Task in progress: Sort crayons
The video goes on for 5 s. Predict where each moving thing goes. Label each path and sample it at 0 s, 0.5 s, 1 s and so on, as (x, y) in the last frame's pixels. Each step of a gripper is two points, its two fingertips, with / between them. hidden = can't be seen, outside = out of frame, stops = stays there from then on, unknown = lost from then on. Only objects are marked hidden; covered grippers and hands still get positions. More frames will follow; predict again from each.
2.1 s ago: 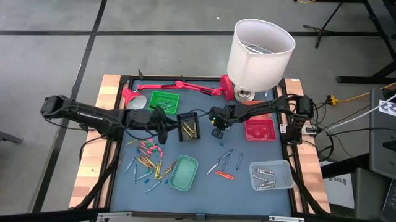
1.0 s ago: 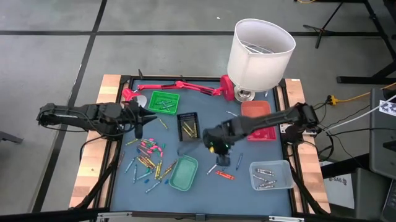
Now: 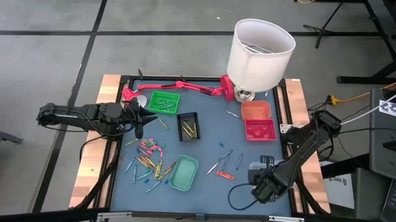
robot's left gripper: (157, 114)/(158, 117) (157, 114)/(158, 117) (158, 122)/(158, 125) (166, 123)/(166, 126) (147, 130)/(147, 133) (138, 133)/(139, 136) (135, 138)/(136, 140) (137, 139)/(138, 141) (138, 140)/(139, 141) (140, 140)/(140, 140) (155, 139)/(155, 140)
robot's right gripper: (262, 179)/(262, 178) (261, 176)/(261, 175) (260, 179)/(261, 173) (254, 175)/(254, 168) (240, 163)/(240, 157) (232, 161)/(231, 155) stops

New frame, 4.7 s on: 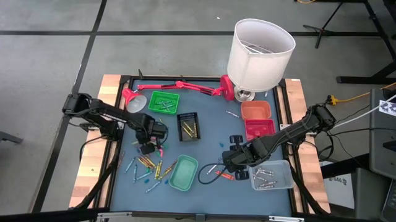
yellow crayon: (137, 142) hidden hidden hidden hidden (189, 128) stops
robot's left gripper: (144, 140)/(144, 140) (167, 138)/(167, 138) (194, 133)/(195, 134) (193, 126)/(195, 128) (189, 115)/(191, 118) (174, 115)/(175, 118) (170, 119)/(171, 123) (169, 125)/(169, 130) (167, 132)/(167, 136) (162, 143)/(162, 147) (163, 151)/(163, 155)
robot's right gripper: (231, 162)/(230, 155) (231, 162)/(230, 155) (229, 162)/(229, 155) (226, 154)/(226, 147) (222, 133)/(224, 127) (223, 136)/(224, 130) (223, 151)/(223, 145) (224, 158)/(223, 152) (225, 156)/(224, 150) (224, 153)/(224, 152) (224, 152)/(224, 152)

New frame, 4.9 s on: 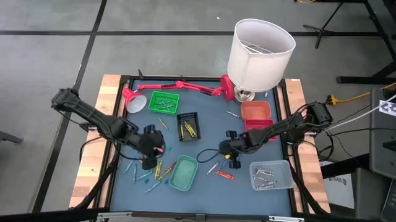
robot's left gripper: (163, 149)/(163, 154) (164, 154)/(164, 158) (163, 155)/(164, 159) (163, 156)/(164, 160) (159, 157)/(162, 160) (158, 157)/(161, 159) (156, 160)/(159, 163) (158, 161)/(161, 164) (164, 162)/(167, 164) stops
robot's right gripper: (224, 153)/(224, 152) (230, 149)/(230, 149) (250, 140)/(250, 140) (258, 133)/(258, 132) (259, 135)/(259, 131) (255, 136)/(255, 132) (255, 136)/(255, 132) (254, 137)/(254, 132) stops

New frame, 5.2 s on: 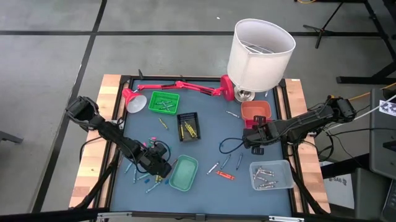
white crayon: (213, 168) (213, 168) (213, 168) (213, 168) (213, 168) (213, 168) (213, 168) (213, 168) (213, 168) (212, 168) (205, 162)
robot's left gripper: (166, 164)/(168, 165) (167, 164)/(167, 164) (173, 156)/(173, 156) (184, 134)/(184, 134) (187, 115)/(187, 116) stops
robot's right gripper: (252, 137)/(252, 132) (252, 137)/(252, 132) (252, 137)/(252, 132) (252, 137)/(252, 132) (252, 137)/(252, 132) (252, 137)/(252, 132) (241, 138)/(240, 133) (227, 153)/(226, 148) (229, 163)/(227, 158) (228, 160)/(227, 157) (228, 158)/(228, 157)

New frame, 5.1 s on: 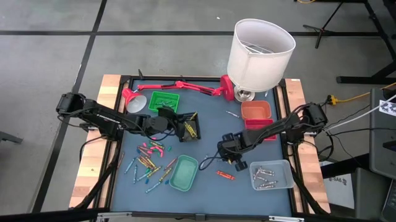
robot's left gripper: (184, 116)/(187, 118) (184, 117)/(187, 120) (186, 126)/(188, 130) (170, 138)/(171, 140) (156, 149)/(156, 151) (153, 155)/(152, 158) (158, 165)/(157, 168) (159, 168)/(159, 171) (160, 166)/(160, 169) stops
robot's right gripper: (229, 157)/(229, 156) (237, 151)/(237, 151) (249, 138)/(249, 138) (258, 131)/(258, 131) (260, 132)/(260, 131) stops

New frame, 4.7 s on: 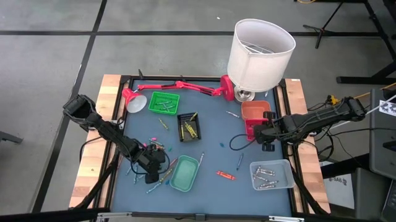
robot's left gripper: (161, 167)/(161, 169) (162, 167)/(162, 167) (170, 162)/(170, 162) (183, 144)/(183, 145) (194, 124)/(194, 124) (197, 116)/(198, 119) (196, 119)/(197, 122) (183, 121)/(183, 124) (174, 126)/(174, 129) stops
robot's right gripper: (260, 134)/(260, 129) (260, 134)/(260, 129) (260, 134)/(260, 130) (258, 135)/(259, 131) (243, 140)/(243, 135) (227, 135)/(228, 130) (219, 131)/(220, 126) (206, 144)/(206, 139) (201, 153)/(199, 149) (202, 157)/(200, 153) (204, 160)/(201, 156)

